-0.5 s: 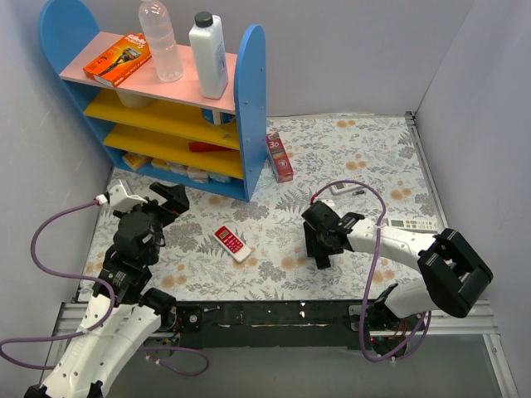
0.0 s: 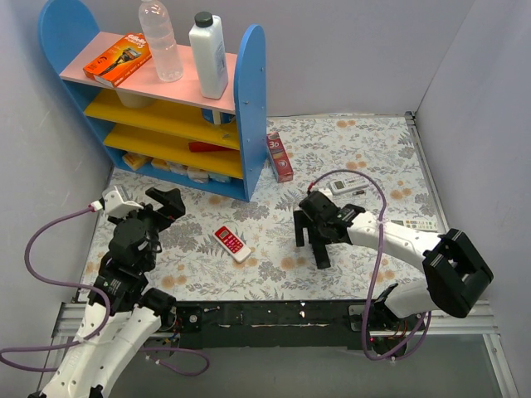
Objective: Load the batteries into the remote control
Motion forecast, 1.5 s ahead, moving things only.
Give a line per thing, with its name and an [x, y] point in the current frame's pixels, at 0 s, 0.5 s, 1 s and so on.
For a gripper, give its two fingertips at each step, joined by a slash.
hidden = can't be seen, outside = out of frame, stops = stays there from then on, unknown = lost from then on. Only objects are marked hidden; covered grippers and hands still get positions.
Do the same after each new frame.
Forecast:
robot's left gripper: [150, 204]/[176, 188] [132, 202]/[161, 185] [126, 184]/[155, 166] [111, 168]/[141, 148]
robot's right gripper: [300, 241]/[327, 239] [337, 176]/[367, 182] [407, 154]/[443, 166] [426, 156]/[467, 168]

